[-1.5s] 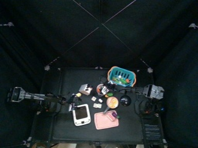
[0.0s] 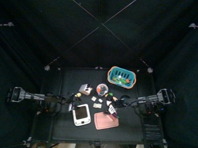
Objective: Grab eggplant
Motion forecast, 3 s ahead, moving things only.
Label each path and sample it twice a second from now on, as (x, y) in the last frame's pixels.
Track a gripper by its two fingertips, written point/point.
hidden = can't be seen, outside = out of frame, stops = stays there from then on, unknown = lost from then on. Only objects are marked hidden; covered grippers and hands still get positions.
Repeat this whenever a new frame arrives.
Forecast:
right gripper: (103, 112)/(105, 101) (106, 114)/(108, 102) (110, 115)/(112, 104) (113, 117)/(115, 106) (112, 117)/(115, 108) (112, 118)/(115, 110) (111, 118)/(115, 111)

